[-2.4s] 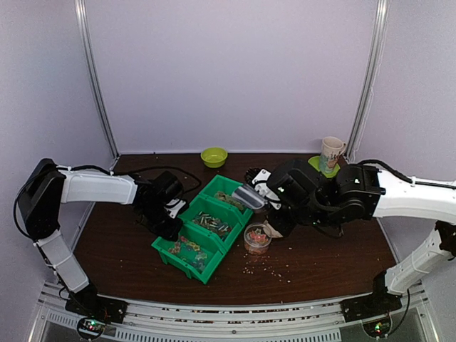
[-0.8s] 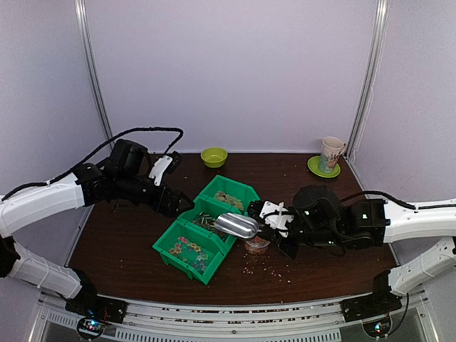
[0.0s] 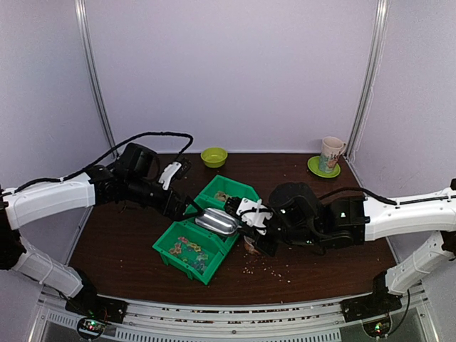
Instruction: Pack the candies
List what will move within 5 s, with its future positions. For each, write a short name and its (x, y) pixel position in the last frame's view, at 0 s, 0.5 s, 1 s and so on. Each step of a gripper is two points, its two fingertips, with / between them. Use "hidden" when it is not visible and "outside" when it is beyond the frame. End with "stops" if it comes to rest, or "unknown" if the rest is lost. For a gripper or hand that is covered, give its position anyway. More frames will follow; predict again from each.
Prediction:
green three-compartment bin: (207, 229) (207, 229) (207, 229) (207, 229) (207, 229) (207, 229) (206, 228) (204, 228) (202, 227) (204, 222) (206, 215)
metal scoop: (227, 225) (231, 228) (233, 229) (234, 226) (241, 216) (251, 214) (255, 220) (254, 221) (255, 218) (262, 208) (258, 204)
robot's left gripper: (185, 203)/(202, 213) (191, 209)/(207, 217) (193, 212)/(208, 220) (185, 204)/(203, 213) (168, 200)/(190, 209) (180, 206)/(193, 211) (182, 214)/(191, 218) (184, 218)/(190, 220) (186, 220)/(188, 221) (193, 228)/(195, 227) (196, 219)/(197, 219)
robot's right gripper: (239, 231)/(240, 228) (242, 233)/(244, 230) (244, 235)/(245, 232) (246, 231)/(248, 229) (254, 223)/(256, 220) (263, 221)/(265, 219) (268, 226)/(270, 223) (267, 227)/(268, 225) (266, 225)/(268, 223) (276, 212)/(278, 210) (270, 206)/(272, 204)

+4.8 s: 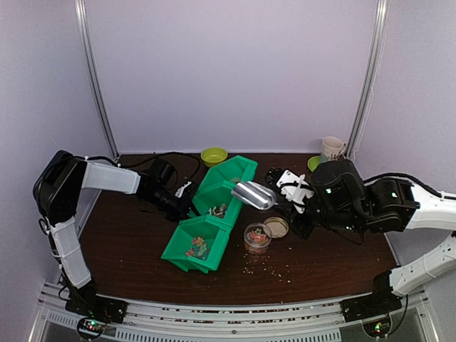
green three-compartment bin: (209, 214) (200, 217) (192, 236) (192, 239) (191, 240) (190, 241) (190, 237) (195, 234) stops
metal scoop: (264, 200) (247, 212) (221, 233) (201, 236) (188, 237) (191, 237) (192, 234) (192, 230) (196, 229) (200, 228) (208, 228)
robot's left gripper: (200, 221)/(202, 220) (183, 218)/(186, 218) (174, 230)/(176, 231) (175, 231)/(177, 232) (175, 232)/(177, 233) (174, 234)/(177, 235) (172, 231)/(174, 232) (181, 225)/(183, 226) (179, 230)/(181, 230) stops
robot's right gripper: (275, 207)/(277, 205) (257, 216)/(259, 213) (237, 232)/(238, 229) (230, 235)/(230, 233) (219, 237)/(220, 235) (214, 240)/(214, 237) (211, 239)/(212, 237) (212, 231)/(213, 229) (213, 237)/(214, 234) (213, 228)/(214, 226) (226, 234)/(227, 232)

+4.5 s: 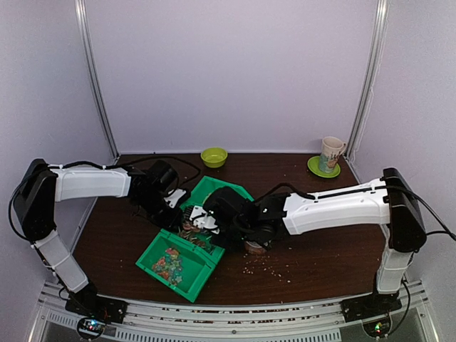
metal scoop: (200, 228) (209, 228) (219, 229) (237, 218) (257, 215) (277, 232) (283, 236) (284, 235) (285, 234) (281, 232) (254, 226)
robot's right gripper: (213, 228)/(214, 226) (226, 234)/(227, 232) (235, 234)/(237, 232) (249, 227)/(250, 225) (266, 224)/(268, 222) (287, 240)/(288, 238) (293, 243)/(295, 240) (294, 244)/(295, 241) (296, 242)/(297, 240) (294, 234)/(296, 232) (250, 223)/(251, 221)

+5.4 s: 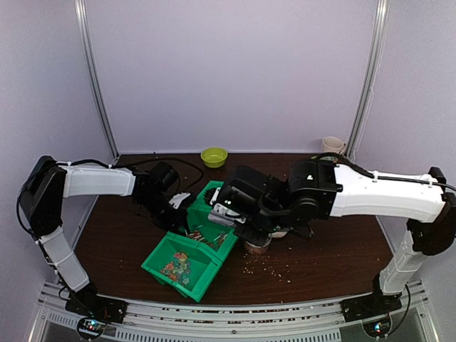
green three-compartment bin: (200, 239) (197, 239) (195, 240) stops
metal scoop: (230, 220) (228, 226) (221, 231) (195, 236) (186, 236) (191, 234) (199, 235) (204, 234) (209, 233) (215, 232) (222, 229)
robot's left gripper: (187, 235)/(189, 235) (195, 244)/(196, 243) (179, 233)/(181, 233) stops
robot's right gripper: (242, 219)/(243, 216) (242, 219)/(243, 216) (238, 233)/(239, 230) (224, 237)/(224, 235) (213, 239)/(213, 237) (203, 241)/(204, 239) (209, 242)/(210, 241) (211, 240)/(213, 238) (218, 239)/(220, 238) (223, 238)/(225, 236) (230, 238)/(232, 236)

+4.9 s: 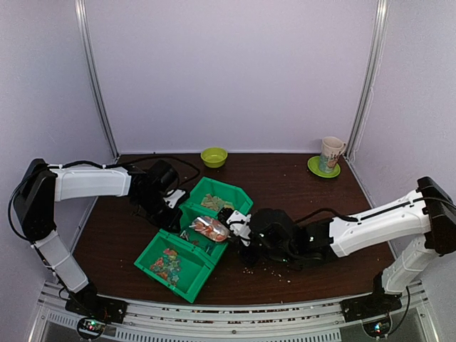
metal scoop: (219, 232) (228, 220) (258, 224) (271, 234) (277, 240) (275, 237) (272, 234) (261, 236) (258, 232) (262, 227) (258, 229)
robot's right gripper: (229, 240)/(230, 238) (238, 231)/(239, 229) (267, 233)/(269, 231) (289, 243)/(290, 241) (289, 244)/(291, 242) (288, 241)/(289, 239) (288, 233)/(290, 230) (277, 238)/(278, 236) (275, 237)/(276, 234) (277, 227)/(278, 224) (274, 235)/(274, 233)

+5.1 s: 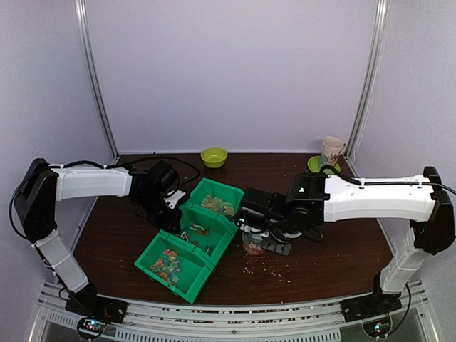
green three-compartment bin: (194, 238) (194, 239) (194, 239) (193, 241) (197, 252) (194, 256) (185, 251) (181, 252) (180, 253) stops
metal scoop: (258, 229) (256, 231) (256, 225) (254, 209) (246, 204) (234, 211) (215, 221) (198, 221) (203, 222) (207, 223) (209, 224)
robot's left gripper: (177, 231)/(179, 232) (177, 231)/(179, 232) (177, 231)/(179, 232) (177, 232)/(179, 233) (182, 253)/(184, 253) (180, 253)/(182, 254) (169, 241)/(171, 242) (167, 242)/(169, 243) (164, 246)/(166, 247) (164, 246)/(166, 247) (167, 242)/(169, 243)
robot's right gripper: (273, 236)/(274, 233) (276, 238)/(276, 235) (273, 232)/(273, 230) (272, 208)/(273, 205) (258, 206)/(259, 204) (255, 209)/(256, 206) (243, 226)/(243, 223) (230, 226)/(230, 224) (219, 229)/(220, 227) (216, 233)/(217, 231) (220, 231)/(222, 229)

